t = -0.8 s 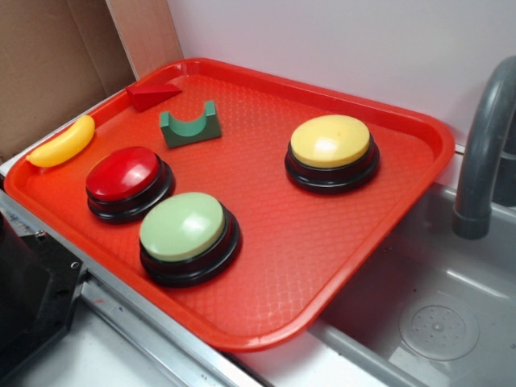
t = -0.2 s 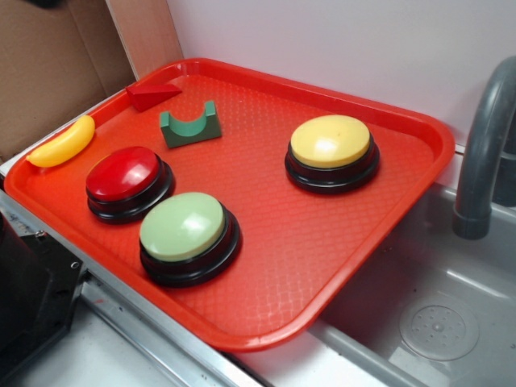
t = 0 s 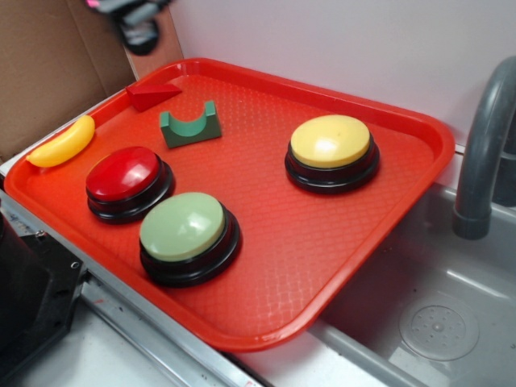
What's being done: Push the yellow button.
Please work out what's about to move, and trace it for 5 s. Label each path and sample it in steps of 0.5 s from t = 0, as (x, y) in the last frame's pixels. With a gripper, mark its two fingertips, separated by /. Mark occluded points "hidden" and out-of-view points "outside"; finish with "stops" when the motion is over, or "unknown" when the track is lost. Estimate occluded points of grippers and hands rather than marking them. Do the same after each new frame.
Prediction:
robot's right gripper: (127, 22)/(156, 51) (264, 90)/(287, 131) (297, 112)/(330, 137) (315, 129)/(350, 157) (276, 70)/(307, 97) (256, 42)/(288, 69) (301, 108)/(333, 140) (308, 128)/(339, 161) (288, 112)/(319, 145) (293, 109)/(326, 141) (310, 126)/(341, 158)

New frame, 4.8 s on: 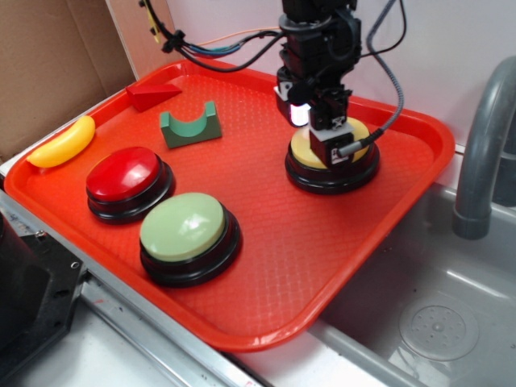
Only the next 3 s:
robot's right gripper: (309, 129)/(340, 161) (293, 103)/(323, 136) (265, 62)/(293, 94) (255, 52)/(285, 79) (231, 49)/(261, 77) (223, 47)/(251, 74) (211, 40)/(239, 65)

